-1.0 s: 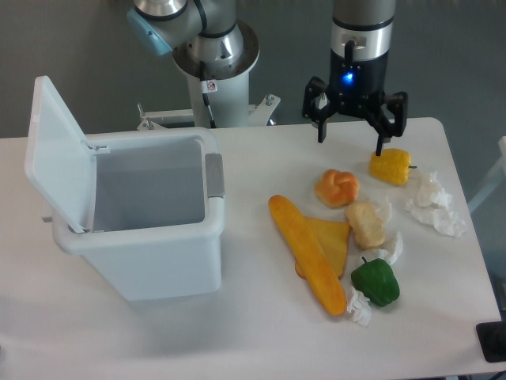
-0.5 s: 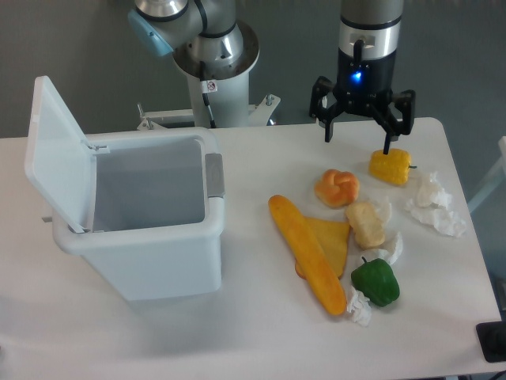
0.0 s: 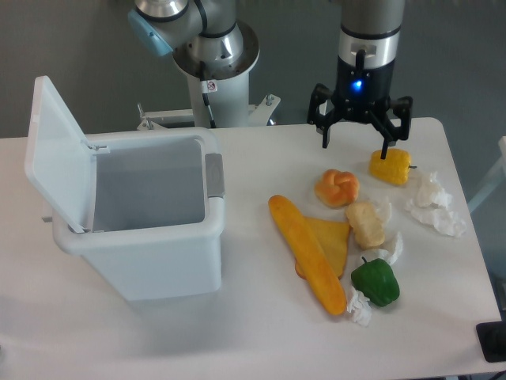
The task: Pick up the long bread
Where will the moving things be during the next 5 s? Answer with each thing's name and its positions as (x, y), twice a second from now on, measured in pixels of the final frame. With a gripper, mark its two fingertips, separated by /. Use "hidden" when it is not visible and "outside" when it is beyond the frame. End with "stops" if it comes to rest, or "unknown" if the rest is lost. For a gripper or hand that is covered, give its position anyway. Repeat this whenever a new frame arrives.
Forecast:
gripper: (381, 156)/(327, 146) (367, 166)/(316, 159) (353, 178)/(304, 173) (347, 199)/(298, 199) (342, 221)/(294, 221) (335, 242)/(289, 242) (326, 260)/(282, 258) (331, 275)/(288, 274) (341, 272)/(299, 272) (343, 275)/(300, 275) (347, 278)/(305, 279)

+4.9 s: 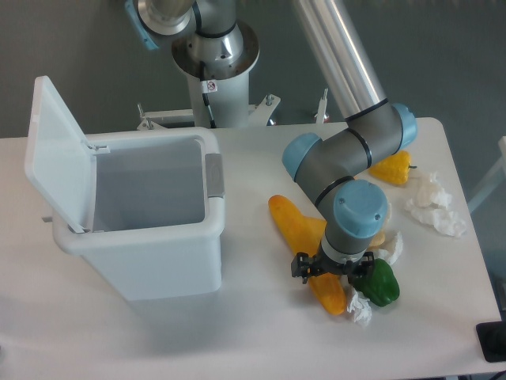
long orange baguette: (308, 254) (308, 254) (308, 255) (308, 255) (307, 256) (304, 257) (305, 258) (310, 254) (318, 232) (328, 201) (337, 170)
gripper: (349, 278)/(307, 279) (343, 279)/(301, 279) (344, 281)/(302, 281) (341, 282)/(310, 282) (337, 283)/(313, 283) (330, 283)/(313, 283) (333, 283)/(318, 283) (340, 277)/(324, 277) (343, 260)/(325, 258) (356, 218)/(338, 213) (365, 192)/(347, 185)

